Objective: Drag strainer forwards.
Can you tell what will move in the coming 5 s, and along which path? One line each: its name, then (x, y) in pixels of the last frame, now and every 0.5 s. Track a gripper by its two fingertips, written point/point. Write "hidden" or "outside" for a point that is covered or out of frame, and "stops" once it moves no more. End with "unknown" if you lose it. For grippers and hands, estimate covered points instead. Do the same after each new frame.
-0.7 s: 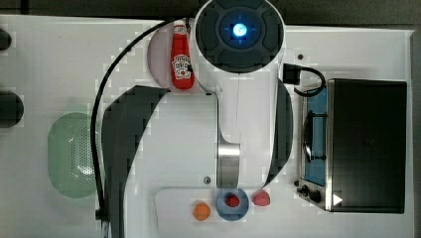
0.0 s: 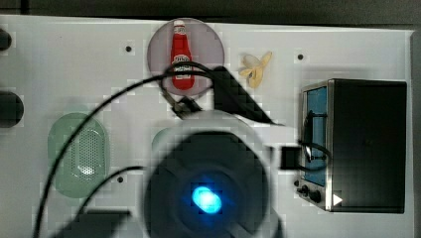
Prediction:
green oval strainer: (78, 155) (78, 155) (78, 155) (78, 155) (77, 155) (76, 151) (76, 146) (77, 127) (79, 112) (79, 99) (80, 86)
gripper: (229, 153)/(196, 115) (147, 137)/(118, 111) (99, 153)/(78, 126) (89, 153)/(75, 125) (94, 159)/(86, 133) (88, 157)/(81, 132) (87, 139)/(81, 113) (87, 122)/(82, 96) (89, 106)/(84, 80) (85, 92)/(81, 65) (84, 78)/(80, 51)

